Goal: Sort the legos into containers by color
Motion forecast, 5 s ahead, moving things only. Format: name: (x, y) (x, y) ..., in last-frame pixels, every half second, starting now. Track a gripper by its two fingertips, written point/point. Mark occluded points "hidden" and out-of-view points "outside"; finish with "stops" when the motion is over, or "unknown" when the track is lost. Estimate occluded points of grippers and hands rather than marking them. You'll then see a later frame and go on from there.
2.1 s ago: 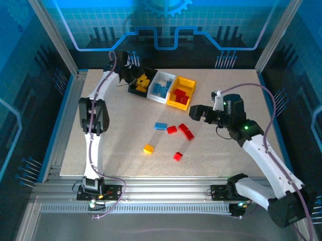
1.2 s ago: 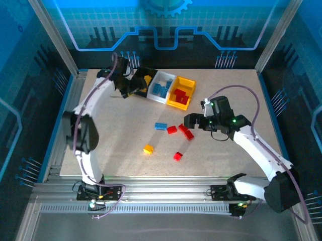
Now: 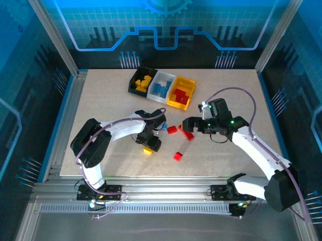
yellow lego brick: (148, 149) (146, 147) (136, 110) (140, 92) (142, 77) stops
red lego brick: (189, 135) (189, 135) (189, 135) (189, 135) (189, 135) (189, 135) (189, 135) (189, 135) (190, 131) (188, 111) (179, 94)
robot's left gripper: (144, 145)/(154, 150) (144, 149)/(150, 152) (136, 113)/(142, 111) (137, 78)/(140, 73) (138, 80)/(142, 72) (135, 89)/(142, 81) (134, 120)/(142, 112) (133, 124)/(142, 116) (131, 127)/(140, 120) (133, 133)/(144, 127) (134, 136)/(146, 131)
robot's right gripper: (183, 126)/(198, 127) (183, 126)/(197, 128) (182, 125)/(196, 128) (181, 124)/(196, 128) (182, 123)/(198, 126) (184, 132)/(196, 130) (184, 136)/(193, 131) (186, 137)/(193, 133) (188, 136)/(192, 134) (188, 104)/(192, 106) (182, 89)/(188, 93)

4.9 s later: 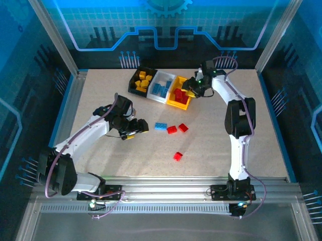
red lego brick: (183, 128) (183, 128) (183, 126) (183, 125) (183, 120) (183, 96) (182, 93) stops
robot's left gripper: (134, 136)/(146, 131) (137, 136)/(149, 131) (141, 135)/(153, 130) (140, 136)/(153, 131) (141, 136)/(153, 131) (142, 136)/(154, 131) (142, 136)/(154, 131) (148, 135)/(161, 131) (146, 142)/(159, 138) (141, 147)/(154, 142) (139, 147)/(153, 142)
robot's right gripper: (182, 90)/(188, 94) (186, 109)/(194, 111) (182, 128)/(192, 125) (180, 127)/(187, 124) (181, 123)/(186, 121) (182, 94)/(188, 97) (181, 99)/(188, 102) (178, 141)/(187, 139) (176, 160)/(186, 152) (174, 158)/(183, 150) (175, 157)/(180, 152)

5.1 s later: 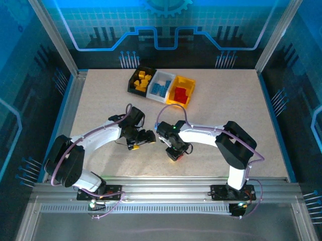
red lego brick: (179, 156) (181, 136) (180, 93) (180, 92) stops
blue lego brick: (160, 127) (160, 127) (160, 127) (160, 127) (160, 127) (160, 127) (158, 126) (157, 126) (147, 102) (156, 80) (164, 80)
robot's left gripper: (139, 147)/(153, 142) (139, 146)/(152, 142) (133, 144)/(147, 140) (137, 130)/(154, 129) (148, 125)/(165, 126) (152, 122)/(168, 123) (152, 124)/(166, 125) (152, 124)/(162, 126) (141, 106)/(150, 101) (152, 84)/(159, 73) (152, 88)/(160, 76)
robot's right gripper: (175, 157)/(180, 152) (176, 135)/(182, 132) (176, 93)/(182, 94) (174, 88)/(183, 91) (186, 101)/(196, 103) (190, 118)/(200, 120) (189, 119)/(199, 121) (188, 119)/(198, 121) (189, 119)/(199, 122) (193, 128)/(203, 131) (193, 129)/(204, 132)

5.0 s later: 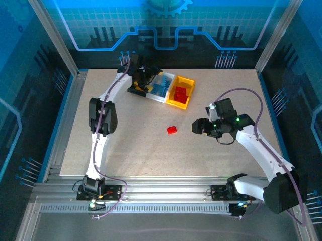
red lego brick: (172, 130) (172, 130) (172, 130) (172, 130) (172, 130) (172, 130) (172, 130) (173, 123) (174, 105) (177, 97) (181, 90)
robot's left gripper: (153, 87)/(161, 75) (137, 113)/(152, 104) (122, 144)/(138, 135) (120, 152)/(136, 144) (121, 152)/(137, 146) (121, 152)/(137, 146) (121, 152)/(137, 146) (122, 151)/(137, 145) (123, 150)/(138, 143) (125, 145)/(140, 138) (126, 143)/(141, 135)
robot's right gripper: (193, 129)/(204, 132) (179, 131)/(190, 130) (161, 129)/(172, 125) (161, 132)/(176, 130) (163, 128)/(178, 126) (167, 129)/(178, 126) (167, 132)/(178, 129) (168, 131)/(176, 129) (169, 106)/(177, 107) (178, 88)/(185, 92) (177, 83)/(186, 89)

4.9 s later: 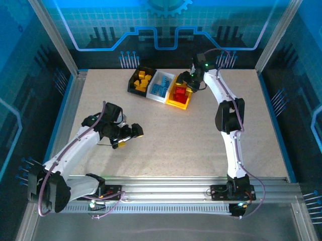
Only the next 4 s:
robot's left gripper: (126, 143)/(141, 135) (127, 143)/(142, 135) (126, 140)/(141, 134) (124, 139)/(139, 133) (107, 126)/(124, 120) (104, 120)/(122, 117) (100, 113)/(118, 110) (103, 113)/(120, 112) (103, 114)/(120, 113)
robot's right gripper: (177, 84)/(186, 89) (178, 86)/(187, 91) (176, 94)/(188, 97) (194, 104)/(212, 102) (212, 112)/(231, 110) (215, 111)/(232, 111) (209, 111)/(225, 109) stops

